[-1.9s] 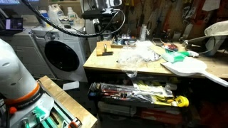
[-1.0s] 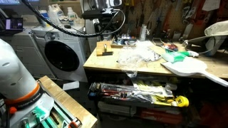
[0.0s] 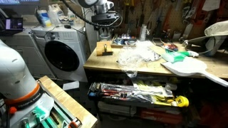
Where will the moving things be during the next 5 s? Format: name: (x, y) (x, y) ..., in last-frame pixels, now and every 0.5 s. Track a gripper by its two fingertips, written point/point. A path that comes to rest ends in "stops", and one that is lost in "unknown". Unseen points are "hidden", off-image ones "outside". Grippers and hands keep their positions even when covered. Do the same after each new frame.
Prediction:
gripper: (112, 33)/(101, 34) (114, 32)/(104, 34) (116, 33)/(106, 34) (115, 34)/(106, 35) (116, 37)/(107, 39) (118, 38)/(109, 40) (118, 40)/(112, 41) (118, 41)/(115, 42) (118, 40)/(117, 41) (118, 38)/(117, 38) (118, 36)/(117, 36)

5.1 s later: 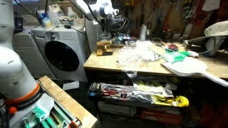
teal patterned can: (121, 38) (122, 40) (122, 42) (121, 46) (119, 50) (118, 53) stops
gripper: (118, 35)/(117, 36) (120, 36)/(119, 37) (120, 39)/(119, 40) (118, 44)/(117, 45) (117, 48)/(116, 48) (117, 49)/(116, 49) (119, 49)/(115, 49) (122, 40)/(114, 43) (126, 35)/(117, 38) (127, 36)/(118, 38) (131, 36)/(122, 38)

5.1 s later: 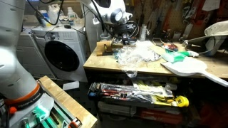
dark gray tape roll: (131, 42) (131, 42) (131, 42) (131, 42) (128, 40) (122, 43) (118, 46) (118, 47) stops
gripper: (131, 37)/(123, 39) (129, 40)/(127, 40) (128, 41)/(128, 41) (127, 39)/(127, 39) (124, 37)/(123, 37) (117, 40)/(117, 40) (113, 44)/(113, 44) (114, 45)/(113, 45) stops

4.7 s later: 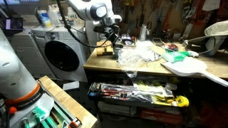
gripper: (115, 46)/(114, 46) (115, 46)/(114, 46) (115, 46)/(114, 46) (115, 46)/(114, 46) (115, 46)/(114, 46) (115, 46)/(115, 46) (115, 46)/(115, 46) (115, 46)/(114, 46) (118, 46)/(112, 44) (119, 46)/(111, 43) (119, 48)/(111, 45)

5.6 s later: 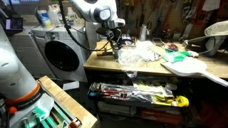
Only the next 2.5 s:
gripper: (120, 49)/(112, 46) (120, 49)/(112, 46) (120, 49)/(113, 46) (121, 49)/(113, 46) (121, 46)/(113, 43) (117, 39)/(109, 37)

